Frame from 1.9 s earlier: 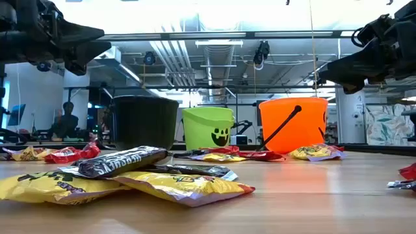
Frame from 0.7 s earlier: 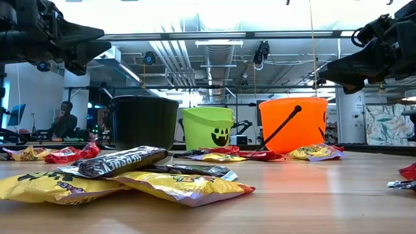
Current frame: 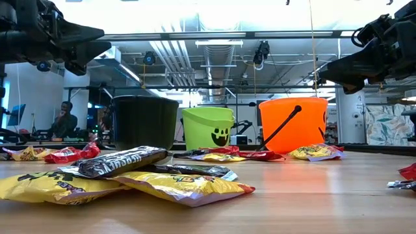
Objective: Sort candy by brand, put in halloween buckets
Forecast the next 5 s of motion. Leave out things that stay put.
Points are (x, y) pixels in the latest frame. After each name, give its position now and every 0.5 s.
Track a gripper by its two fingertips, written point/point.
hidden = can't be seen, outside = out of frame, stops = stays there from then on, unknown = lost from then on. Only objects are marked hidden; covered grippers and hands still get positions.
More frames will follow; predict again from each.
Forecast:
red KitKat packet: (261, 155) (261, 155) (261, 155) (261, 155) (261, 155) (261, 155) (261, 155) (261, 155) (261, 155) (258, 147) (240, 107)
robot's left gripper: (110, 44)/(104, 35) (110, 44)/(104, 35) (110, 43)/(103, 31) (107, 29)/(99, 9) (102, 31)/(100, 14) (98, 46)/(99, 34) (101, 59)/(105, 48) (109, 43)/(112, 31) (110, 47)/(114, 36) (112, 47)/(115, 35) (114, 44)/(118, 33)
robot's right gripper: (328, 80)/(321, 87) (326, 40)/(318, 56) (304, 37)/(310, 51) (291, 41)/(301, 48) (278, 57)/(286, 63) (274, 93)/(283, 96) (274, 114)/(283, 116) (262, 148)/(272, 147) (260, 152)/(274, 150) (275, 166)/(282, 165) (276, 141)/(278, 141)

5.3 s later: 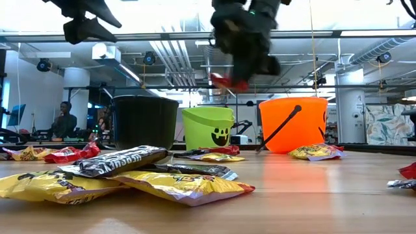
red KitKat packet: (229, 83) (206, 94) hidden hidden hidden hidden hidden hidden hidden hidden hidden
yellow candy packet: (31, 154) (31, 154) (31, 154) (31, 154) (31, 154) (31, 154) (33, 154) (39, 144) (84, 84) (137, 54) hidden
robot's left gripper: (117, 40)/(121, 28) (119, 36)/(123, 22) (117, 37)/(122, 23) (95, 61)/(109, 46) (56, 92)/(79, 86) (33, 118)/(46, 119) (36, 150)/(45, 151) (48, 151)/(49, 151) (81, 75)/(81, 75) (138, 57)/(138, 57) (144, 80)/(148, 77)
robot's right gripper: (231, 86)/(233, 88) (205, 99)/(208, 101) (204, 84)/(215, 91) (223, 54)/(230, 61) (244, 31)/(249, 40) (243, 39)/(249, 49) (241, 41)/(249, 51) (241, 41)/(249, 52) (241, 41)/(249, 51) (241, 42)/(249, 52) (250, 46)/(259, 56)

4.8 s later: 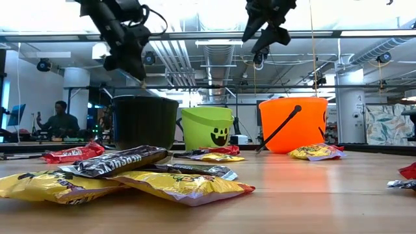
red KitKat packet: (328, 150) (328, 150) (328, 150) (329, 150) (335, 150) (349, 143) (330, 114) (250, 73) (213, 71) (208, 89) (205, 95)
robot's left gripper: (142, 79)/(144, 77) (148, 60)/(152, 55) (150, 30)/(152, 24) (150, 32)/(153, 26) (150, 32)/(153, 27) (149, 33)/(152, 28) (149, 31)/(152, 26) (156, 5)/(157, 2) (158, 42)/(160, 38) (157, 60)/(159, 57) (151, 67)/(154, 65)
robot's right gripper: (243, 43)/(251, 53) (283, 47)/(292, 58) (331, 88)/(344, 91) (322, 139)/(340, 140) (326, 154)/(343, 153) (348, 154)/(349, 154) (356, 113)/(358, 114) (235, 52)/(235, 53) (202, 80)/(202, 81) (210, 91)/(210, 92) (202, 98)/(202, 99)

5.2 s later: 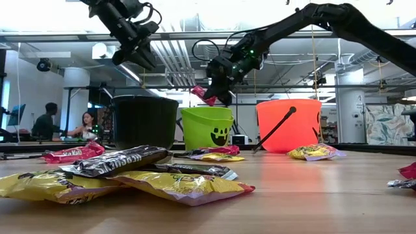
brown Hershey's bar: (23, 156) (23, 156) (23, 156) (23, 156) (23, 156) (23, 156) (23, 156) (23, 156) (26, 155) (32, 152) (39, 154)
robot's left gripper: (152, 68)/(154, 66) (146, 72)/(149, 69) (143, 67)/(146, 65) (111, 72)/(113, 68) (62, 114)/(67, 111) (41, 136)/(45, 137) (36, 147)/(43, 151) (32, 153)/(37, 156) (30, 160)/(32, 161) (43, 141)/(44, 141) (54, 110)/(54, 110)
robot's right gripper: (203, 98)/(203, 99) (204, 99)/(205, 100) (206, 100)/(207, 105) (212, 79)/(214, 87) (221, 46)/(225, 56) (219, 49)/(223, 59) stops

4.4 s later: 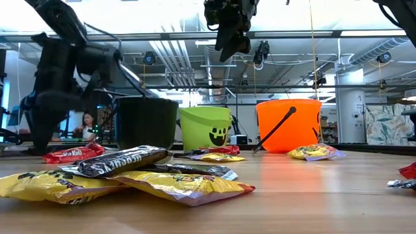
brown Hershey's bar: (31, 152) (38, 154) (44, 156) (52, 146) (62, 118) (72, 91) (118, 36) (151, 3) (160, 3) (220, 45) (276, 85)
robot's left gripper: (39, 148)/(39, 149) (51, 116)/(52, 115) (52, 124)/(54, 123) (45, 153)/(53, 152) (35, 162)/(37, 162) (33, 131)/(33, 131) (136, 16)/(136, 16) (153, 1)/(153, 0) outside (153, 7)/outside (153, 13)/(157, 5)
robot's right gripper: (218, 50)/(222, 60) (218, 50)/(221, 60) (221, 49)/(223, 59) (221, 47)/(224, 58) (221, 47)/(223, 58) (220, 47)/(223, 58) outside/(167, 12) outside outside (221, 46)/(221, 47) (279, 97)/(286, 96)

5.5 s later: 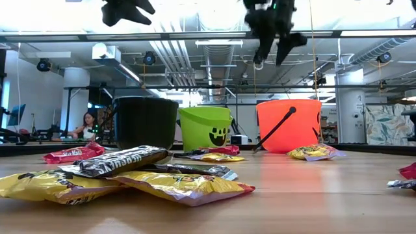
robot's left gripper: (150, 23)/(153, 14) (151, 22)/(152, 14) (152, 17)/(152, 9) (153, 5)/outside (148, 27)/(152, 24) (146, 40)/(150, 37) (146, 42)/(150, 40) (145, 49)/(149, 47) (141, 49)/(144, 45) (144, 47)/(147, 43) (146, 44)/(149, 41)
robot's right gripper: (265, 59)/(277, 65) (313, 68)/(328, 73) (320, 120)/(338, 125) (256, 52)/(267, 59) (278, 92)/(289, 94) (281, 103)/(291, 105) (283, 108)/(293, 110) (279, 109)/(289, 111) (276, 66)/(287, 72) (334, 73)/(343, 82) (328, 147)/(342, 148)

